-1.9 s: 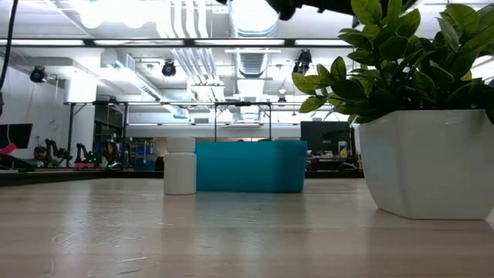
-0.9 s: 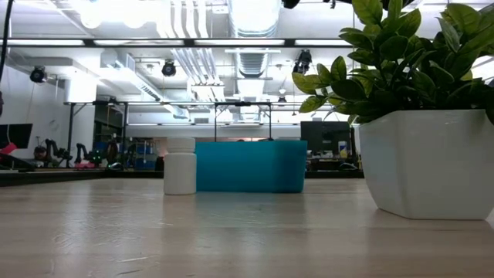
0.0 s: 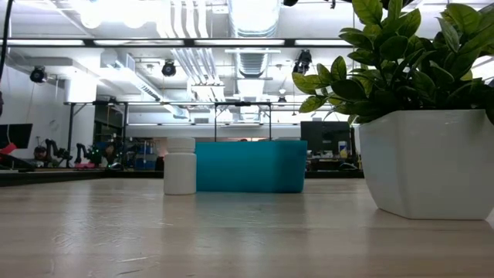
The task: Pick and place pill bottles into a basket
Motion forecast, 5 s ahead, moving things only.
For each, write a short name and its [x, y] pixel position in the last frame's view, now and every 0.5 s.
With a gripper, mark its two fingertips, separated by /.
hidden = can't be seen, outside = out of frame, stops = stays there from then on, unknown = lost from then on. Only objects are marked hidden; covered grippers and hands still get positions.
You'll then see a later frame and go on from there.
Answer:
white pill bottle: hidden hidden hidden hidden hidden hidden hidden [247, 3] [245, 8] [242, 16] [239, 22]
robot's left gripper: outside outside outside outside outside outside outside [247, 18]/[248, 15] [242, 23]/[242, 20] [238, 32]/[237, 30] [235, 38]/[233, 36]
robot's right gripper: outside outside outside outside outside outside outside outside outside outside/[272, 7] [258, 4]/[256, 13]

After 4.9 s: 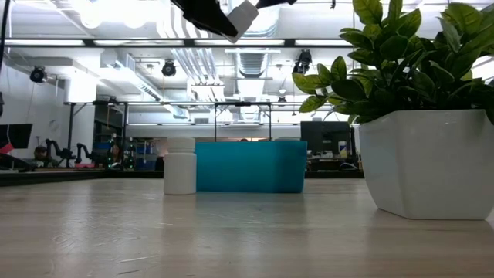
white pill bottle: [239, 22] [238, 25] [239, 25] [240, 22] [240, 22] [240, 21] [241, 19] [241, 17] [248, 20] [252, 25] [256, 41]
robot's left gripper: [235, 37]/[234, 34] [234, 39]/[232, 37] [234, 39]/[233, 36] [235, 38]/[233, 35] [235, 37]/[234, 35] [236, 36]/[234, 33] [236, 35]/[234, 32] [237, 34]/[235, 30] [232, 40]/[231, 37] [195, 43]/[193, 38] [165, 40]/[162, 34]
robot's right gripper: [260, 3]/[258, 13] [252, 7]/[250, 16] [251, 7]/[249, 15] [245, 23]/[243, 29] [243, 19]/[242, 25] [242, 17]/[240, 23] [242, 18]/[241, 22] [243, 18]/[242, 21] [247, 16]/[246, 20] [251, 21]/[251, 25] [255, 37]/[253, 43]

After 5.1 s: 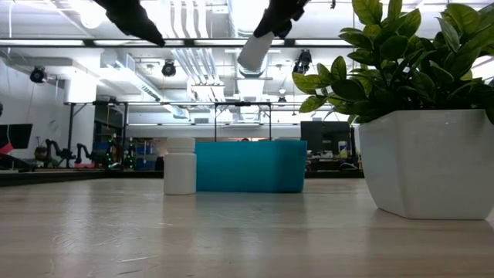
white pill bottle: [257, 46] [260, 66] [257, 86] [254, 112] [255, 125] [254, 134] [248, 141] [252, 157] [252, 158] [252, 158] [254, 163]
robot's left gripper: [163, 43]/[160, 37] [163, 47]/[160, 42] [164, 49]/[161, 44] [164, 50]/[161, 46] [164, 52]/[161, 47] stops
robot's right gripper: [256, 42]/[255, 48] [259, 63]/[256, 69] [254, 84]/[251, 90] [250, 104]/[247, 110] [250, 127]/[247, 132] [247, 130]/[244, 135] [242, 135]/[239, 139] [247, 149]/[245, 152] [244, 149]/[242, 152] [243, 150]/[241, 153] [245, 157]/[242, 160]

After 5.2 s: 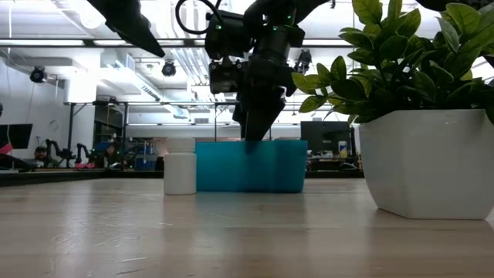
robot's left gripper: [162, 54]/[159, 50] [163, 54]/[159, 50] [159, 57]/[156, 52] [155, 61]/[150, 57] [162, 55]/[155, 49] [174, 70]/[164, 64] [172, 25]/[160, 15] [165, 31]/[152, 21] [168, 42]/[155, 33] [186, 46]/[171, 37] [187, 76]/[170, 67]
robot's right gripper: [245, 157]/[242, 160] [245, 156]/[241, 160] [226, 125]/[223, 131] [234, 103]/[227, 112] [239, 45]/[233, 56] [267, 8]/[262, 17] [303, 10]/[299, 14] [346, 38]/[346, 38] [373, 70]/[373, 70] [383, 89]/[383, 89] [381, 96]/[381, 96]

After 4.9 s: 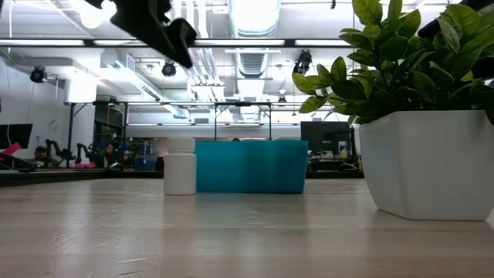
robot's left gripper: [188, 65]/[172, 56] [186, 107]/[167, 104] [192, 85]/[196, 76] [182, 84]/[201, 69] [161, 111]/[179, 102] [163, 132]/[181, 126] [172, 125]/[186, 117] [167, 127]/[182, 116] [172, 129]/[197, 119] [165, 136]/[191, 128] [173, 141]/[201, 133]

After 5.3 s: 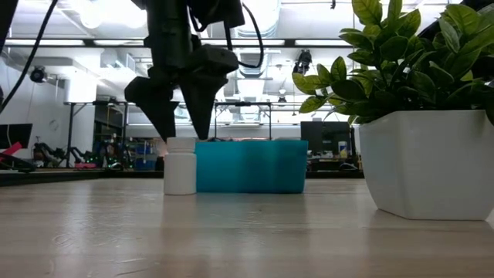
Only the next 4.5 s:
white pill bottle: [180, 166] [180, 166] [180, 166] [178, 159] [175, 150] [173, 142] [182, 123] [195, 101] [208, 80] [207, 109]
robot's left gripper: [172, 145]/[200, 138] [168, 152]/[197, 148] [163, 163]/[191, 161] [170, 159]/[192, 156] [172, 159]/[184, 157] [154, 143]/[165, 140] [154, 100]/[163, 93] [164, 104]/[169, 98] [197, 82]/[195, 75] [198, 107]/[192, 103]

